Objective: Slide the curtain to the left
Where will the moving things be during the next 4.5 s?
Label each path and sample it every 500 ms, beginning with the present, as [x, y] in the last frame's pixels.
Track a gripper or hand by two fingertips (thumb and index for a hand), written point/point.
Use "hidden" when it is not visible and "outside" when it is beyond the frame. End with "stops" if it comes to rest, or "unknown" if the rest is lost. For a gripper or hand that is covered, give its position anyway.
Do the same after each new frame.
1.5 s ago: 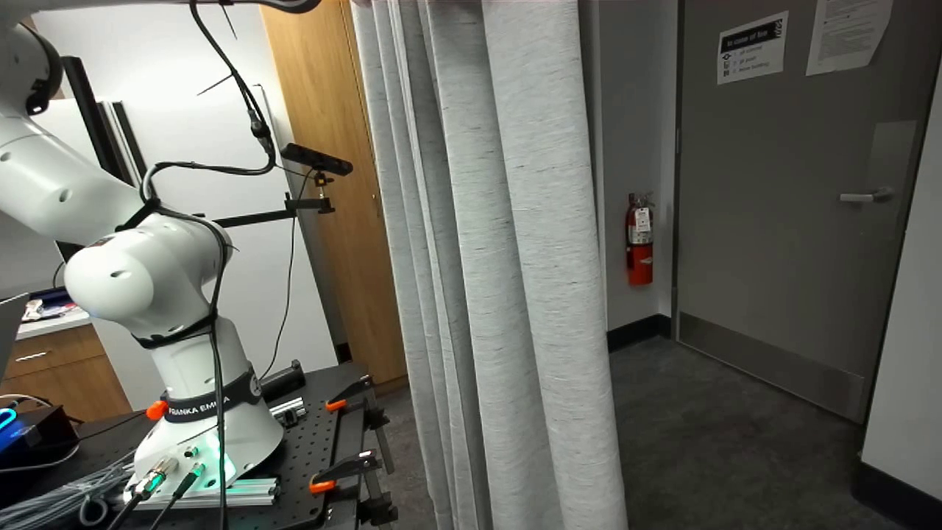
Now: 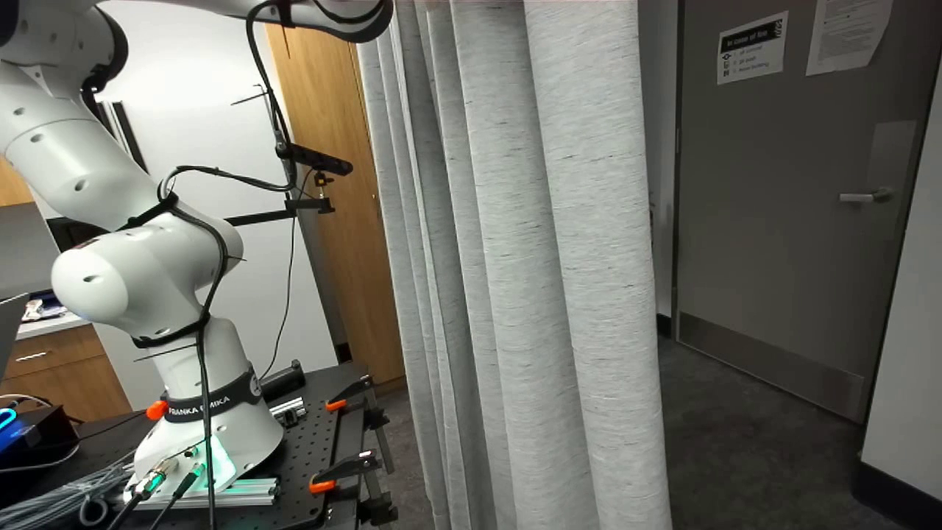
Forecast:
light gray curtain: [525, 256] [518, 257] [493, 262] [465, 274] [434, 271] [422, 265] [435, 264] [451, 262] stops
operator's hand: outside [19, 183]/[29, 195] [18, 175]/[25, 185] [11, 192]/[18, 201] [0, 206]/[7, 212] [28, 203]/[33, 210] [25, 199]/[31, 208] outside outside outside
gripper: outside outside [512, 0]/[511, 1] [461, 27]/[461, 27] [434, 39]/[433, 39] [423, 37]/[422, 37] [441, 36]/[441, 36] stops

